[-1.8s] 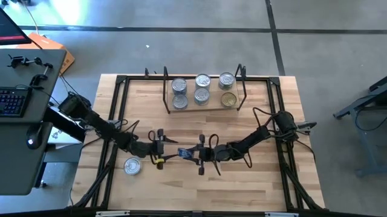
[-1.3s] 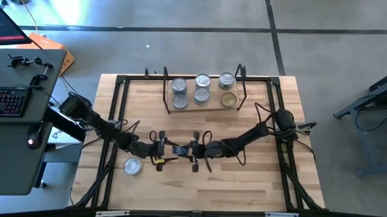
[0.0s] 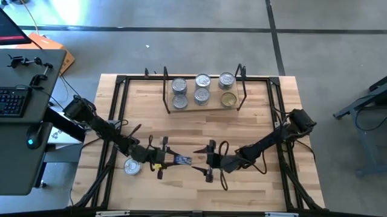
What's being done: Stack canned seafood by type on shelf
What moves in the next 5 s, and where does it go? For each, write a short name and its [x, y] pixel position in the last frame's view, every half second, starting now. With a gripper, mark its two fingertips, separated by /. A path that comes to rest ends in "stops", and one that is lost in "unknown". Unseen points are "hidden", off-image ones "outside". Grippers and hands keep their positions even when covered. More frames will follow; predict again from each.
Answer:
blue-labeled seafood can: [183, 160] [187, 159] [187, 154] [186, 147] [186, 148] [183, 139] [180, 114] [180, 101] stops
robot's left gripper: [183, 157]/[182, 163] [187, 156]/[186, 163] [181, 148]/[182, 158] [186, 141]/[187, 151] [188, 145]/[188, 151] [182, 140]/[182, 145] [187, 110]/[187, 114] [185, 95]/[185, 99] [184, 98]/[183, 104] [183, 98]/[181, 106] [183, 97]/[179, 106]
robot's right gripper: [192, 166]/[194, 153] [187, 163]/[189, 153] [191, 157]/[192, 151] [189, 149]/[190, 144] [189, 150]/[189, 145] [192, 147]/[195, 136] [203, 152]/[207, 142] stops

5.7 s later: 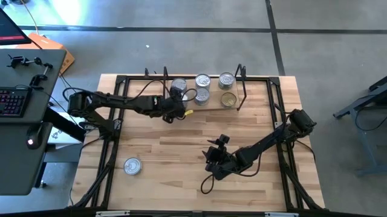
silver pull-tab seafood can: [132, 166] [132, 166] [132, 166] [136, 165] [150, 161] [157, 160] [166, 158] [176, 155] [182, 153] [187, 152] [205, 133]
robot's left gripper: [181, 96]/[178, 106] [181, 96]/[178, 107] [172, 114]/[172, 127] [129, 160]/[131, 167] [153, 158]/[154, 161] [176, 161]/[175, 165] [163, 162]/[160, 169] [174, 163]/[174, 163] [182, 157]/[182, 157] [184, 157]/[184, 157] [180, 149]/[180, 151]
robot's right gripper: [203, 150]/[207, 141] [203, 150]/[207, 141] [201, 151]/[206, 141] [196, 159]/[199, 148] [209, 170]/[211, 157] [211, 165]/[215, 153] [208, 161]/[212, 151] [194, 172]/[193, 160] [191, 163]/[187, 154] [187, 158]/[186, 151] [203, 148]/[204, 143]

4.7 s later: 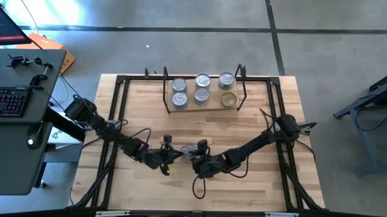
silver pull-tab seafood can: [189, 151] [215, 121] [228, 97] stops
robot's left gripper: [183, 153]/[183, 154] [182, 150]/[182, 151] [184, 148]/[184, 149] [184, 148]/[184, 149] [184, 147]/[184, 148] [184, 147]/[184, 148] [184, 147]/[184, 149] [184, 152]/[184, 153] [165, 138]/[166, 140] stops
robot's right gripper: [189, 158]/[189, 153] [213, 126]/[214, 121] [227, 101]/[228, 97] [226, 103]/[227, 97] [226, 106]/[228, 98] [223, 104]/[224, 101] [224, 103]/[226, 100] [221, 101]/[223, 96] [199, 97]/[200, 95] [204, 96]/[204, 96] [204, 98]/[204, 97]

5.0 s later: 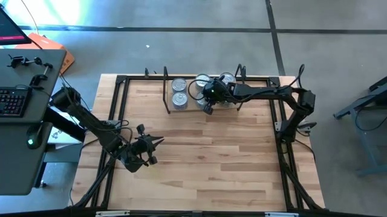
robot's left gripper: [164, 137]/[164, 139] [163, 138]/[164, 139] [164, 137]/[164, 138] [164, 139]/[164, 140] [168, 141]/[169, 142] [169, 132]/[169, 132] [157, 121]/[157, 121] [152, 123]/[152, 123] [152, 121]/[152, 121] [152, 127]/[152, 127] [154, 127]/[154, 127]
robot's right gripper: [204, 98]/[204, 97] [193, 113]/[193, 113] [203, 105]/[203, 105] [202, 124]/[202, 124] [233, 147]/[233, 147] [241, 148]/[241, 148] [243, 143]/[243, 143] [243, 138]/[243, 138] [240, 123]/[240, 123] [242, 132]/[242, 132] [240, 124]/[240, 124]

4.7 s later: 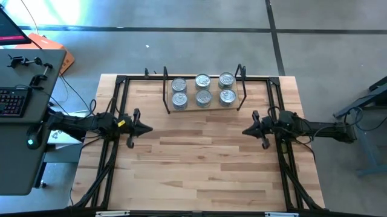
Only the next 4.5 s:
robot's right gripper: [242, 134]/[242, 134] [240, 125]/[240, 125] stops

